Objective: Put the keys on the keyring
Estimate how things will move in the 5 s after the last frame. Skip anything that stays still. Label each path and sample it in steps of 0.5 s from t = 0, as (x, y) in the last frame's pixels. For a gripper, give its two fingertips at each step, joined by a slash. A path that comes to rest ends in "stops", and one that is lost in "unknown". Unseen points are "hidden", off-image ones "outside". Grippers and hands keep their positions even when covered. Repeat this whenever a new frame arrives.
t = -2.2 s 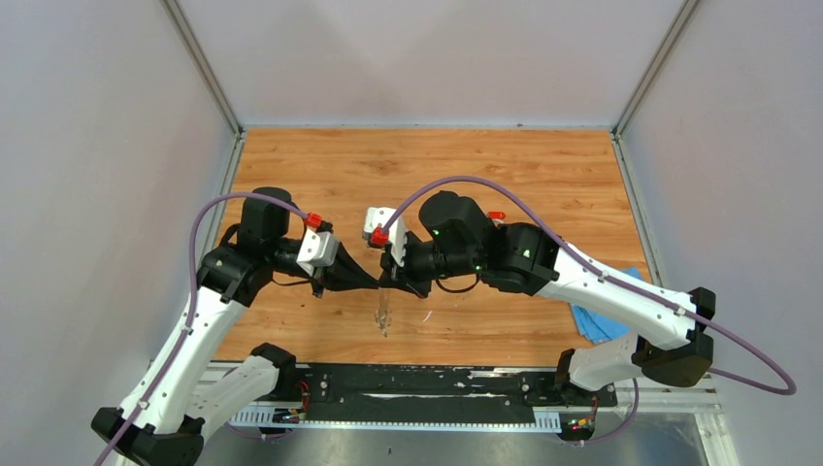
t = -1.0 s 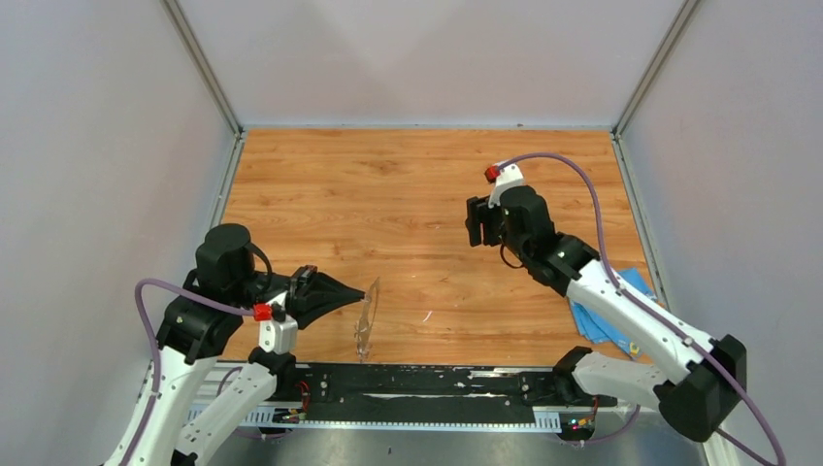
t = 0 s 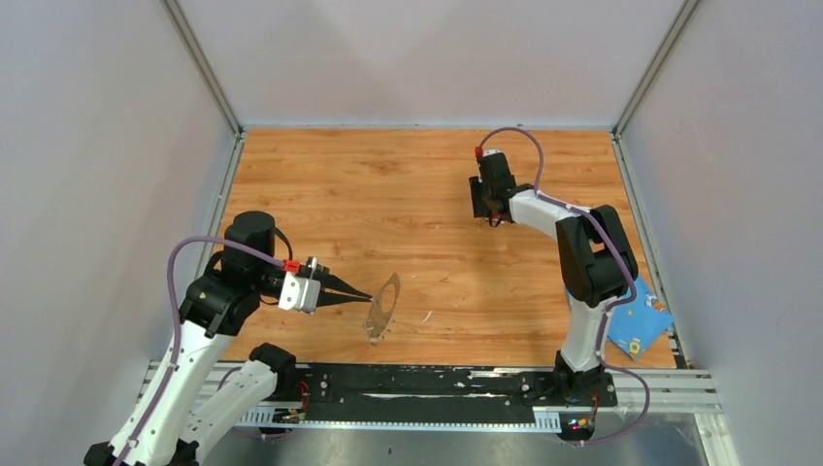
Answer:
red-headed key: (496, 216) hidden hidden hidden hidden (500, 217) (502, 219) (501, 224) (495, 230) (458, 261) hidden
robot's right gripper: (478, 209)/(491, 207) (479, 215)/(489, 214) (482, 214)/(482, 214) (476, 220)/(476, 220) (472, 210)/(488, 207) (483, 208)/(498, 205) (486, 212)/(495, 211) (489, 215)/(493, 214) (488, 219)/(488, 219) (441, 260)/(441, 260) (418, 298)/(418, 298)

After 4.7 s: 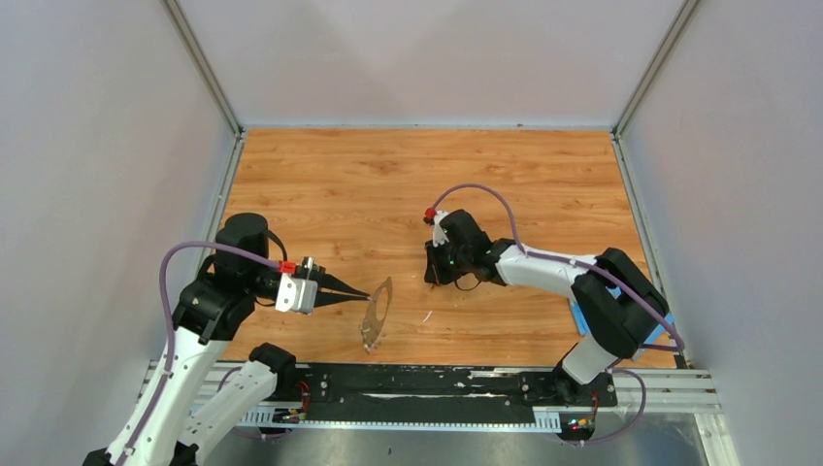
red-headed key: (433, 284) hidden (423, 317) hidden hidden (426, 312) hidden (423, 312) stops
robot's right gripper: (425, 279)/(425, 279) (416, 305)/(416, 305) (408, 307)/(415, 299) (417, 322)/(430, 307) (415, 326)/(427, 315) (426, 310)/(431, 307) (422, 316)/(435, 306) (418, 327)/(426, 314) (422, 315)/(424, 303) (421, 315)/(422, 305) (419, 317)/(420, 311)

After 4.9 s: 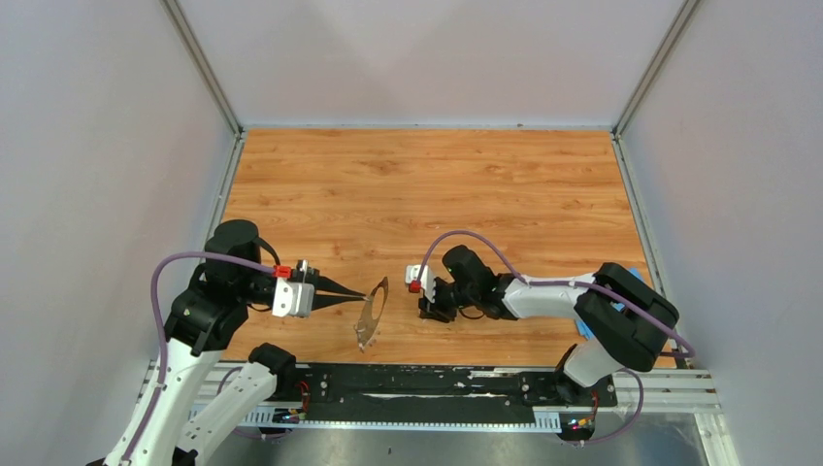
large metal keyring: (373, 313) (374, 309) (374, 306) (371, 302) (373, 291) (376, 279) (377, 268) stops
red-headed key: (424, 315) (423, 313) (417, 313) (402, 299) (394, 283) (387, 265) (381, 256) (377, 262) stops
robot's left gripper: (365, 297)/(365, 297) (366, 296)/(366, 296) (365, 291)/(365, 291) (365, 285)/(365, 285) (365, 269)/(365, 269) (367, 249)/(367, 249) stops
robot's right gripper: (420, 316)/(420, 310) (418, 312)/(418, 312) (416, 303)/(416, 303) (402, 299)/(402, 299) (384, 286)/(384, 286) (381, 262)/(381, 262) (380, 245)/(380, 245) (375, 252)/(375, 252) stops

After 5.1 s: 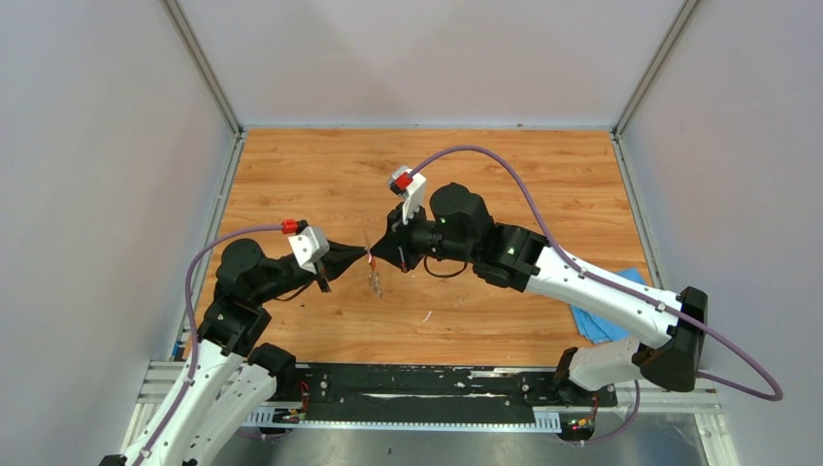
large metal keyring: (372, 264) (373, 283) (373, 277) (369, 268) (370, 274) (372, 280) (375, 281) (379, 288) (379, 298) stops
red-headed key: (372, 260) (373, 263) (373, 261) (373, 263) (374, 266) (374, 269) (377, 271) (382, 281) stops
robot's left gripper: (366, 249)/(366, 249) (365, 255)/(365, 255) (364, 254)/(364, 254) (364, 253)/(364, 253) (364, 252)/(364, 252) (364, 253)/(364, 253) (364, 247)/(364, 247) (372, 263)/(372, 263) stops
robot's right gripper: (370, 251)/(370, 251) (370, 251)/(370, 251) (371, 251)/(371, 251) (372, 254)/(372, 254) (373, 257)/(373, 257) (375, 260)/(375, 260) (377, 265)/(382, 260) (386, 273)/(390, 254) (381, 281)/(379, 264) (379, 278)/(379, 265) (379, 271)/(379, 269)

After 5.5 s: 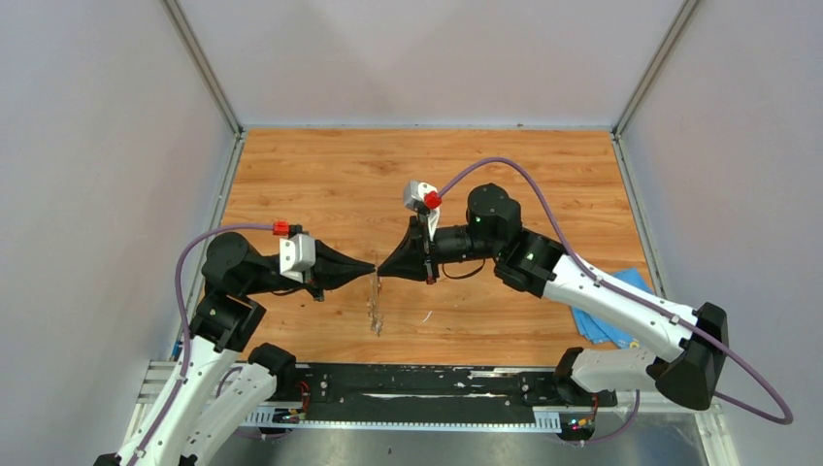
large metal keyring: (375, 301) (379, 305) (380, 298) (379, 301) (378, 303) (379, 300) (378, 302) (383, 306) stops
red-headed key: (379, 284) (384, 289) (384, 296) (383, 294) (382, 292) (382, 290) (380, 295) (384, 297) (390, 298) stops
robot's left gripper: (375, 267)/(375, 267) (378, 273)/(378, 273) (377, 274)/(377, 274) (377, 273)/(377, 273) (377, 273)/(377, 273) (377, 272)/(377, 272) (376, 271)/(376, 271) (379, 266)/(379, 283) (383, 277)/(381, 289) (383, 283)/(382, 289) (384, 291)/(384, 291)
robot's right gripper: (377, 271)/(377, 271) (380, 264)/(380, 264) (388, 286)/(391, 267) (374, 278)/(375, 270) (375, 285)/(377, 274) (374, 279)/(374, 276) (375, 278)/(375, 278) (386, 275)/(386, 275) (388, 290)/(388, 290) stops

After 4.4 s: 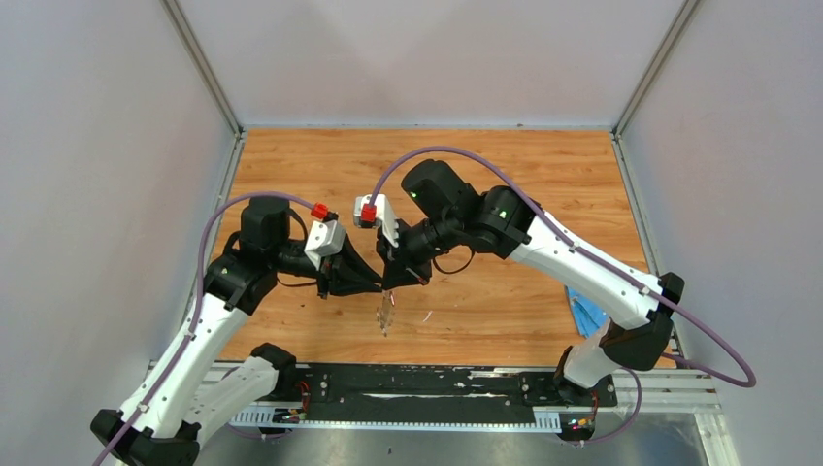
large metal keyring: (386, 308) (385, 311) (386, 310) (390, 302) (392, 300) (391, 292) (390, 287) (387, 297) (387, 310) (389, 315) (389, 308)
red-headed key: (391, 297) (393, 302) (396, 302) (397, 292) (397, 284) (398, 282) (399, 281) (399, 284) (400, 293) stops
robot's left gripper: (384, 282)/(382, 288) (384, 289)/(384, 291) (385, 289)/(385, 289) (389, 273)/(389, 273) (389, 265)/(389, 265) (389, 263)/(389, 263) (389, 262)/(389, 262) (387, 272)/(387, 275) (391, 276)/(388, 287) (390, 281)/(389, 282) (389, 277)/(389, 277)
robot's right gripper: (382, 287)/(382, 287) (384, 291)/(384, 291) (384, 292)/(384, 290) (400, 271)/(403, 255) (392, 267)/(392, 253) (391, 264)/(391, 261) (391, 264)/(391, 264) (394, 263)/(394, 263) (393, 281)/(393, 281) (387, 279)/(387, 279) (386, 280)/(388, 269)

